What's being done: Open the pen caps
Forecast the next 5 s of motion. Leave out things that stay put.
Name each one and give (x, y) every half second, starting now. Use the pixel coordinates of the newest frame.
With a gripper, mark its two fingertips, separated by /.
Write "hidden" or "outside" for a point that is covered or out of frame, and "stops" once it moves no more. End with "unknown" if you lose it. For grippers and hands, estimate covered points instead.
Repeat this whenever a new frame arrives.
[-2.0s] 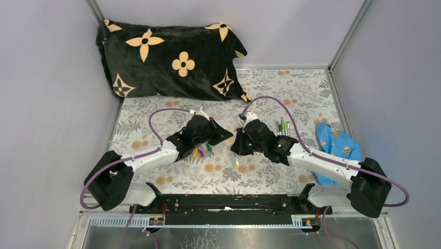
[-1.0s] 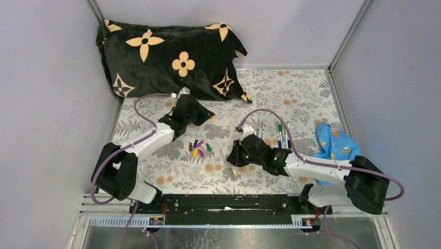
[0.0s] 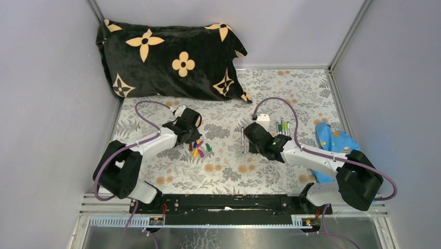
white pen with blue tip: (278, 135) (278, 135) (278, 135) (278, 135) (278, 135) (278, 135) (278, 135) (278, 135) (278, 135) (275, 134) (267, 133)
dark blue pen cap: hidden hidden (279, 145) (279, 145) (279, 145) (279, 145) (279, 145) (279, 145) (278, 145) (275, 144) (266, 143)
blue patterned cloth: (336, 153) (340, 162) (343, 165) (344, 166) (342, 166) stops
robot's left gripper: (197, 136)/(197, 136) (191, 141)/(197, 138) (190, 141)/(197, 137) (190, 139)/(199, 134) (191, 137)/(200, 132) (199, 137)/(208, 133) (201, 137)/(211, 133) (203, 137)/(212, 133) (203, 138)/(212, 134) (203, 138)/(212, 134) (216, 140)/(225, 137)
robot's right gripper: (252, 145)/(252, 145) (256, 141)/(256, 141) (252, 135)/(252, 135) (250, 137)/(254, 137) (255, 133)/(259, 133) (271, 134)/(275, 135) (277, 134)/(281, 134) (276, 134)/(280, 134) (275, 133)/(279, 133) (277, 132)/(277, 132) (267, 127)/(267, 127)

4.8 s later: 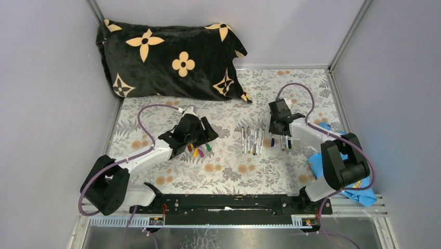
white pen with blue tip: (274, 132) (256, 133) (248, 133) (240, 132) (237, 133) (238, 134) (237, 135) (237, 122) (240, 119) (249, 134) (253, 139)
dark blue pen cap: (273, 142) (255, 143) (248, 144) (241, 144) (238, 146) (238, 148) (238, 153) hidden hidden hidden hidden
blue patterned cloth: (341, 166) (338, 160) (337, 157) (336, 154) (336, 153) (336, 153) (336, 154) (337, 157) stops
robot's left gripper: (208, 139)/(218, 135) (228, 142)/(236, 140) (238, 148)/(245, 147) (240, 148)/(244, 147) (240, 148)/(240, 148) (240, 150)/(241, 150) (240, 156)/(240, 156) (240, 158)/(240, 158) (233, 170)/(234, 170) (206, 153)/(207, 152) (199, 152)/(204, 149)
robot's right gripper: (274, 131)/(274, 131) (253, 132)/(253, 132) (241, 134)/(241, 134) (236, 132)/(236, 132) (236, 134)/(236, 134) (236, 135)/(236, 135) (236, 139)/(236, 139) (234, 131)/(234, 131) (239, 113)/(239, 113) (250, 126)/(250, 126) (253, 129)/(253, 129)

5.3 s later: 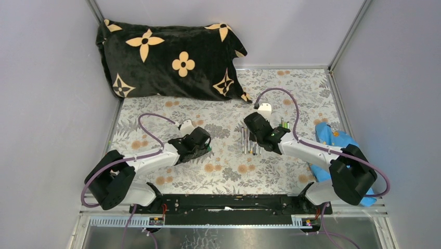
white pen with green tip: hidden hidden hidden hidden (282, 138) (282, 138) (280, 138) (278, 138) (271, 138) (256, 145) (243, 152)
green pen cap: (280, 128) (280, 128) (280, 128) hidden hidden hidden hidden hidden hidden (243, 136) (239, 138)
robot's left gripper: (200, 151)/(205, 148) (203, 143)/(210, 140) (204, 143)/(211, 139) (207, 140)/(215, 136) (207, 139)/(219, 133) (207, 139)/(220, 133) (208, 139)/(220, 134) (208, 139)/(220, 133) (208, 134)/(220, 130) (221, 137)/(233, 134) (228, 140)/(239, 136)
robot's right gripper: (255, 132)/(255, 132) (254, 138)/(255, 138) (253, 138)/(256, 138) (271, 131)/(275, 131) (277, 136)/(281, 136) (279, 139)/(283, 140) (278, 141)/(282, 142) (278, 140)/(278, 140) (276, 138)/(276, 138) (253, 148)/(253, 148) (241, 153)/(241, 153)

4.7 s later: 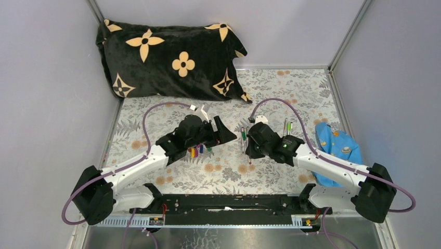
white pen with green tip: (247, 150) (239, 154) (235, 155) (233, 155) (232, 156) (234, 156) (241, 152) (249, 149) (254, 146) (256, 144) (257, 142)
green pen cap: (243, 136) (235, 140) (230, 142) (228, 141) hidden hidden hidden hidden hidden hidden (196, 139)
blue patterned cloth: (336, 153) (336, 153) (336, 153) (336, 153) (336, 153) (336, 153) (336, 153) (336, 153) (337, 155) (340, 161) (344, 166)
robot's left gripper: (225, 139)/(236, 136) (228, 140)/(239, 136) (230, 139)/(237, 135) (232, 138)/(232, 138) (232, 138)/(232, 138) (229, 137)/(229, 137) (216, 120)/(216, 120) (202, 121)/(202, 121) (193, 137)/(193, 137) stops
robot's right gripper: (247, 152)/(247, 152) (238, 155)/(238, 155) (234, 156)/(234, 156) (232, 156)/(232, 156) (229, 155)/(232, 154) (228, 152)/(228, 152) (231, 160)/(231, 160) (240, 154)/(240, 154) (256, 142)/(256, 142) (257, 138)/(257, 138) (251, 137)/(253, 137)

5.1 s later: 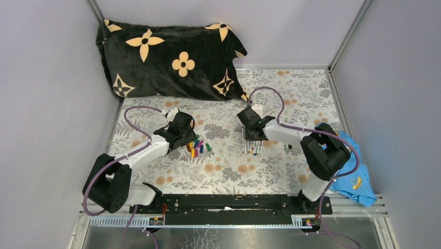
white pen with pinkish tip: (286, 134) (286, 134) (286, 134) (286, 134) (286, 134) (286, 134) (286, 134) (283, 133) (279, 132) (255, 132) (238, 136)
robot's left gripper: (190, 138)/(195, 136) (190, 136)/(195, 133) (192, 134)/(200, 129) (202, 133)/(213, 129) (205, 132)/(215, 127) (205, 131)/(215, 127) (206, 131)/(216, 127) (207, 132)/(217, 128) (209, 134)/(219, 130) (222, 141)/(230, 139) (231, 150)/(239, 149)
robot's right gripper: (251, 137)/(253, 137) (251, 136)/(254, 136) (268, 125)/(272, 126) (280, 127)/(284, 128) (282, 123)/(286, 124) (283, 123)/(287, 124) (282, 123)/(287, 124) (283, 124)/(284, 124) (281, 127)/(281, 127) (256, 126)/(256, 126) (238, 132)/(238, 132)

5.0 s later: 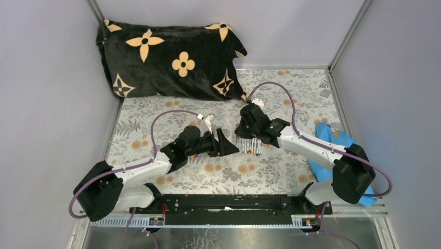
white pen with pinkish tip: (237, 136) (232, 136) (230, 136) (230, 138) (229, 141) (228, 143) (226, 143) (224, 143) (226, 141) (231, 143) (226, 158)
blue patterned cloth: (339, 162) (338, 160) (338, 159) (338, 158) (337, 157) (337, 157) (337, 157) (337, 155) stops
robot's left gripper: (231, 150)/(239, 149) (231, 150)/(239, 150) (235, 151)/(236, 151) (234, 153)/(235, 153) (233, 154)/(234, 154) (232, 155)/(233, 155) (229, 155)/(230, 155) (228, 155)/(229, 155) (230, 154)/(231, 154) (233, 156)/(234, 156) (225, 182)/(226, 182)
robot's right gripper: (237, 132)/(237, 132) (231, 132)/(231, 132) (230, 132)/(230, 132) (229, 134)/(230, 134) (228, 136)/(230, 136) (227, 137)/(229, 137) (226, 137)/(227, 137) (225, 135)/(226, 135) (227, 132)/(228, 132) (232, 132)/(233, 132) (244, 103)/(244, 103)

